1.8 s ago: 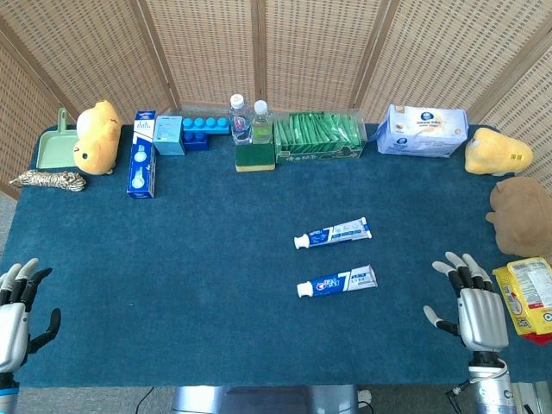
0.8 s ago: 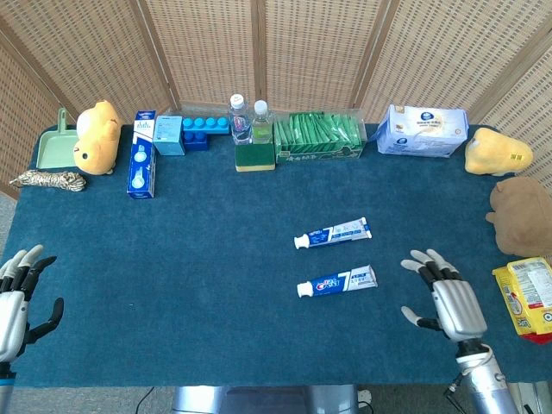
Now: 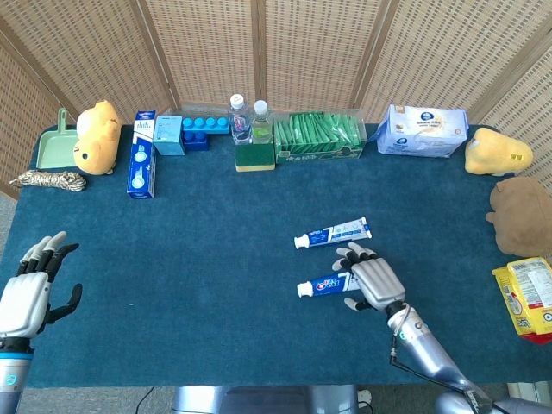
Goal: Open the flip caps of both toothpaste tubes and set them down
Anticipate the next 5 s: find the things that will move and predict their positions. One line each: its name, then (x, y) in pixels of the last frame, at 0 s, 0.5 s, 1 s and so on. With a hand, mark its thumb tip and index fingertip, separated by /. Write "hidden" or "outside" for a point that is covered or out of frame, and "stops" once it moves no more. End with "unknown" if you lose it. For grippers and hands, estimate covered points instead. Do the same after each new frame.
blue and white Crest toothpaste tube: (338, 282) (338, 282) (338, 282) (335, 280) (334, 277) (341, 275) (343, 277) (334, 286) (317, 289) (304, 293) (301, 297)
left hand: (78, 285)/(78, 245) (79, 285)/(78, 245) (74, 287)/(73, 248) (73, 288)/(70, 247) (72, 289)/(68, 247) (81, 287)/(79, 244) (116, 279)/(120, 238) (175, 276)/(188, 235) (223, 290)/(242, 251) (249, 295)/(267, 265) (258, 294)/(273, 274)
right hand: (346, 300)/(334, 267) (342, 296)/(330, 266) (344, 294)/(336, 268) (343, 290)/(334, 267) (342, 285)/(336, 267) (346, 282)/(344, 267) (349, 285)/(348, 268) (340, 293)/(338, 275) (325, 296)/(322, 277) (311, 300)/(308, 280) (308, 304)/(305, 284)

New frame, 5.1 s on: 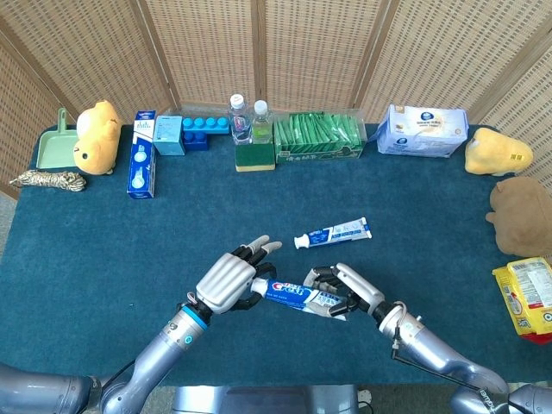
blue and white Crest toothpaste tube: (301, 298) (305, 298) (310, 302) (306, 306) (305, 308) (307, 312) (315, 307) (318, 307) (312, 311) stops
left hand: (260, 294)/(273, 276) (260, 294)/(270, 278) (252, 291)/(262, 279) (253, 293)/(269, 276) (256, 293)/(274, 271) (256, 290)/(274, 268) (242, 280)/(260, 251) (183, 276)/(195, 240) (123, 285)/(126, 247) (105, 293)/(104, 255) (101, 294)/(101, 256)
right hand: (308, 304)/(304, 285) (313, 304)/(310, 285) (316, 305)/(312, 289) (313, 311)/(310, 294) (311, 317)/(310, 298) (312, 319)/(310, 301) (319, 313)/(317, 296) (326, 314)/(319, 293) (338, 313)/(314, 276) (343, 281)/(333, 247) (340, 264)/(330, 231)

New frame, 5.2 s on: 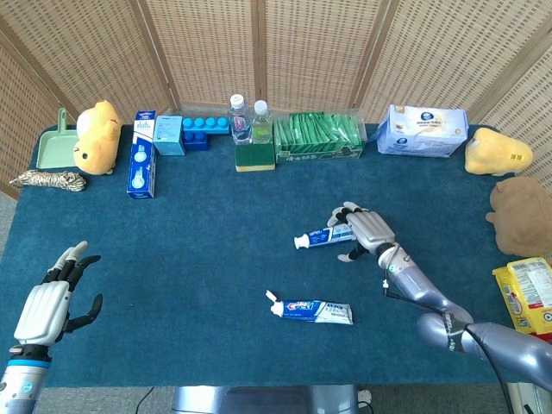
blue and white toothpaste tube: (334, 234) (334, 234) (333, 234) (327, 236) (326, 240) (334, 256) (336, 273) (330, 281) (328, 283) (327, 288) (324, 292)
left hand: (100, 295)/(99, 257) (98, 296)/(98, 257) (95, 296)/(94, 257) (91, 297)/(89, 258) (89, 296)/(86, 255) (122, 286)/(124, 247) (172, 275)/(182, 240) (226, 276)/(236, 245) (266, 284)/(276, 258) (278, 281)/(288, 258) (283, 280)/(292, 260)
right hand: (339, 257)/(329, 224) (338, 250)/(329, 221) (333, 248)/(325, 222) (324, 246)/(320, 228) (323, 246)/(322, 229) (328, 259)/(330, 244) (328, 276)/(331, 261) (322, 285)/(324, 269) (319, 286)/(322, 270) (317, 292)/(320, 275) (317, 296)/(318, 277)

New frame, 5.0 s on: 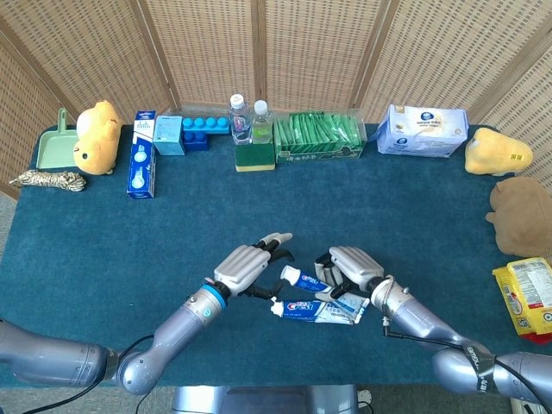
left hand: (283, 280)/(292, 260) (288, 281)/(300, 267) (285, 279)/(298, 268) (281, 273)/(296, 267) (277, 271)/(293, 266) (271, 266)/(287, 259) (271, 272)/(287, 253) (282, 284)/(297, 253) (286, 286)/(300, 253) (282, 281)/(294, 247) (278, 281)/(290, 245)

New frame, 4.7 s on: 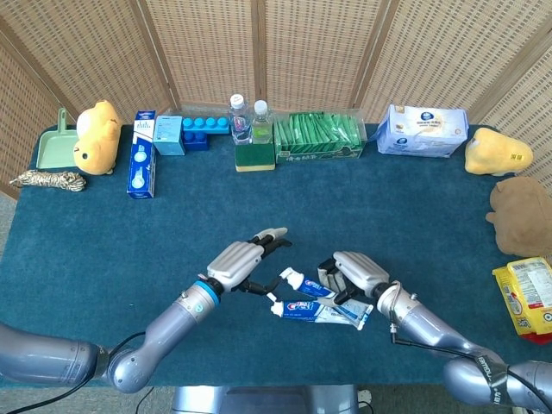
blue and white toothpaste tube: (328, 298) (328, 297) (326, 299) (323, 306) (329, 301) (344, 285) (340, 269) (336, 262) stops
left hand: (280, 278)/(291, 244) (277, 283)/(290, 246) (276, 286)/(290, 245) (272, 273)/(282, 236) (246, 259)/(255, 221) (171, 262)/(173, 219) (105, 275)/(98, 235) (77, 289)/(67, 251) (63, 307)/(56, 272) (53, 321)/(48, 286) (50, 328)/(45, 292)
right hand: (317, 300)/(321, 283) (318, 300)/(321, 283) (317, 302)/(320, 284) (312, 308)/(314, 289) (319, 304)/(323, 286) (337, 289)/(341, 273) (341, 279)/(338, 237) (361, 266)/(359, 219) (402, 280)/(406, 241) (420, 301)/(424, 264) (419, 311)/(423, 273)

